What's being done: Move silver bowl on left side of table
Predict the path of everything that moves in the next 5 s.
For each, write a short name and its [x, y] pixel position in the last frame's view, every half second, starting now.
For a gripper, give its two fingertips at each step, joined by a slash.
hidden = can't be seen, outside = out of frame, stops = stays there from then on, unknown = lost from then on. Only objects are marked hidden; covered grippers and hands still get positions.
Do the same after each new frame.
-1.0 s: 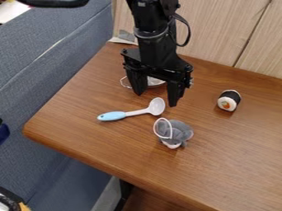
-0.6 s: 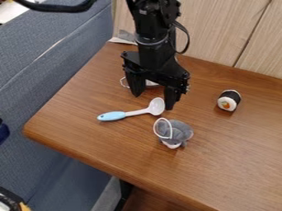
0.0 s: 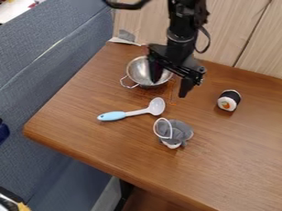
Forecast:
silver bowl: [150, 72] [150, 72] [150, 72] [149, 72] [147, 71] [145, 70] [141, 68] [111, 63] [75, 82] [69, 99] [65, 99]
black robot gripper: [155, 82]/[182, 97] [156, 75]/[181, 88] [148, 76]/[173, 87] [151, 78]/[170, 87] [154, 80]/[165, 86] [157, 81]/[161, 85] [155, 80]/[159, 84] [129, 75]/[134, 79] [91, 93]/[98, 98] [85, 109]/[91, 113] [79, 108]/[89, 114]

